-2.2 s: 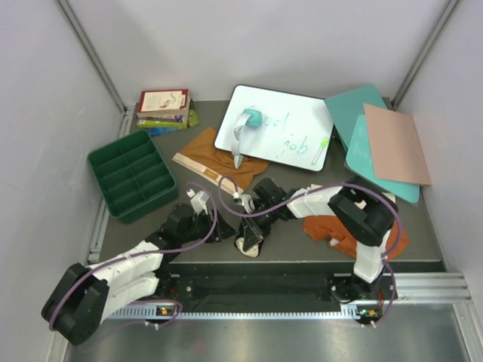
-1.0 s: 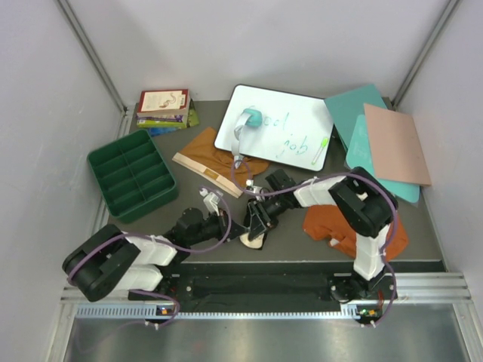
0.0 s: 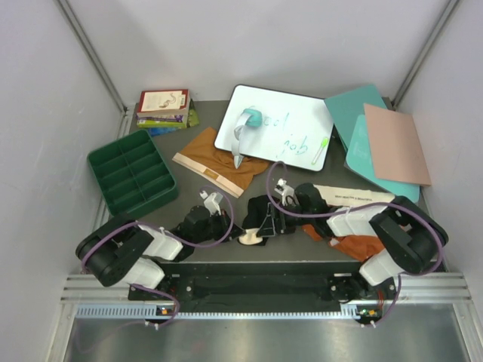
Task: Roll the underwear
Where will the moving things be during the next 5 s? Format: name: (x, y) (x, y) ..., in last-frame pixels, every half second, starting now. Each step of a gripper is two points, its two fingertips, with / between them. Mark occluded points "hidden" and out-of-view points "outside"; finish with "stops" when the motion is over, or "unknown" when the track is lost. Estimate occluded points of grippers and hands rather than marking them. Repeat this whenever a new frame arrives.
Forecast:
robot's right gripper: (257, 234)/(268, 233) (260, 234)/(263, 234) (261, 234)/(261, 234) (261, 234)/(261, 234) (266, 227)/(276, 226) (257, 214)/(265, 214) (254, 216)/(261, 215) (254, 213)/(261, 212) (253, 215)/(257, 215) (258, 211)/(258, 211) (266, 216)/(266, 216)

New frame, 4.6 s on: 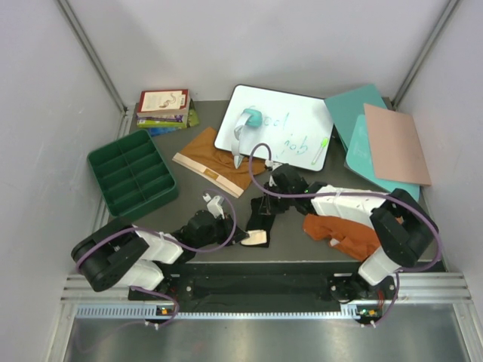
black underwear with cream waistband: (259, 222) (260, 222) (269, 223) (271, 222) (272, 222) (273, 224) stops
robot's left gripper: (247, 235)/(248, 235) (249, 235)/(250, 235) (256, 235)/(258, 235) (259, 235)/(260, 235) (259, 235)/(260, 235) (245, 232)/(257, 231) (228, 232)/(242, 232) (244, 226)/(256, 230) (253, 224)/(263, 228) (260, 224)/(265, 226) (266, 223)/(266, 223)
robot's right gripper: (261, 211)/(261, 211) (265, 216)/(268, 216) (276, 221)/(291, 217) (261, 247)/(271, 234) (261, 246)/(270, 234) (265, 238)/(265, 238) (263, 240)/(263, 240) (265, 233)/(265, 233) (268, 230)/(269, 230) (268, 229)/(268, 229) (269, 213)/(283, 213)

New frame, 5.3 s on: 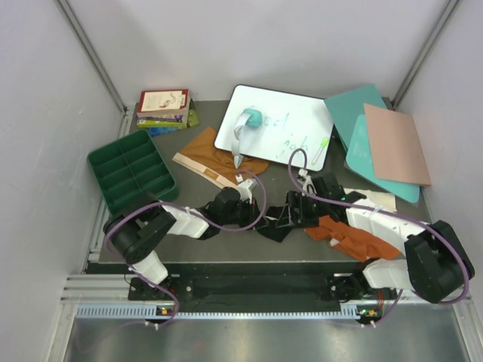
black underwear with cream waistband: (275, 224) (275, 224) (273, 224) (267, 223) (266, 222) (266, 222) (266, 224) (264, 228) (260, 229) stops
robot's left gripper: (267, 223)/(267, 223) (267, 223)/(267, 223) (265, 223)/(266, 223) (246, 220)/(258, 222) (248, 220)/(258, 220) (259, 218)/(259, 218) (260, 220)/(260, 220) (257, 225)/(257, 225) (256, 227)/(256, 227) (241, 228)/(250, 228) (233, 227)/(243, 228)
robot's right gripper: (278, 224)/(293, 226) (277, 227)/(292, 231) (280, 229)/(281, 230) (273, 228)/(273, 228) (272, 228)/(272, 228) (272, 228)/(273, 228) (273, 221)/(284, 217) (263, 236)/(272, 226) (259, 243)/(268, 232) (258, 237)/(259, 236) (257, 237)/(257, 236)

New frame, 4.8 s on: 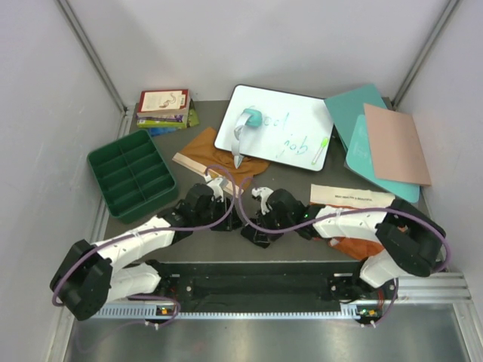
black underwear with cream waistband: (260, 232) (261, 231) (263, 230) (264, 230) (265, 229) (264, 226) (262, 218) (253, 190) (247, 179) (241, 176) (216, 159)
robot's left gripper: (233, 224)/(243, 225) (239, 220)/(249, 222) (250, 220)/(256, 222) (260, 220)/(260, 220) (260, 220)/(260, 220) (259, 219)/(259, 219) (241, 206)/(257, 207) (225, 171)/(238, 170) (236, 179)/(246, 178) (242, 175)/(246, 174) (228, 165)/(231, 163)
robot's right gripper: (257, 238)/(257, 237) (260, 235)/(260, 235) (263, 234)/(263, 234) (264, 231)/(273, 231) (271, 221)/(282, 220) (266, 228)/(272, 227) (268, 224)/(268, 224) (258, 183)/(258, 183) (252, 179)/(252, 179) (250, 180)/(250, 180) (255, 161)/(260, 165)

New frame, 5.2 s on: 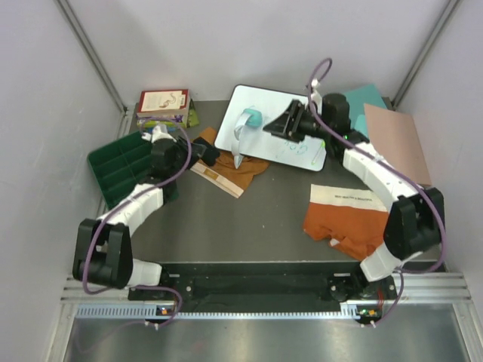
black underwear with cream waistband: (206, 152) (171, 158) (165, 183) (162, 183) (161, 181) (162, 178) (161, 179) (160, 184) (159, 189) stops
robot's left gripper: (201, 150)/(203, 148) (161, 156)/(163, 152) (154, 187)/(156, 183) (152, 193)/(153, 189) (155, 189)/(154, 185) (157, 186)/(156, 181) (156, 187)/(153, 173) (154, 195)/(151, 177) (151, 202)/(150, 184) (152, 175)/(152, 173) (159, 180)/(159, 179)
robot's right gripper: (263, 130)/(270, 134) (269, 120)/(277, 126) (267, 120)/(274, 127) (266, 116)/(273, 123) (266, 113)/(273, 120) (267, 110)/(274, 117) (267, 109)/(274, 116) (266, 113)/(273, 120) stops

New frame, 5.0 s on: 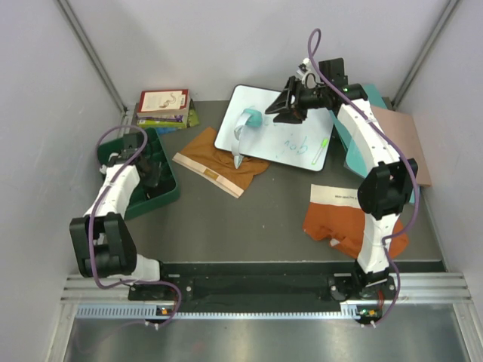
brown underwear with cream waistband: (220, 161) (220, 161) (220, 161) (220, 161) (220, 161) (220, 163) (220, 164) (223, 168) (231, 185) (241, 205) (244, 210)
robot's left gripper: (159, 180)/(159, 179) (159, 195)/(159, 192) (158, 147)/(171, 133) (223, 164)/(239, 165) (237, 176)/(250, 179) (235, 189)/(249, 194) (232, 190)/(244, 195) (236, 193)/(236, 193) (254, 222)/(254, 222) (259, 245)/(259, 245) (264, 249)/(272, 254)
robot's right gripper: (266, 113)/(273, 120) (267, 114)/(274, 121) (278, 123)/(286, 129) (288, 135)/(298, 141) (304, 128)/(313, 133) (307, 140)/(317, 145) (308, 145)/(318, 149) (308, 147)/(318, 151) (308, 157)/(318, 160) (294, 198)/(304, 200) (295, 216)/(306, 219)

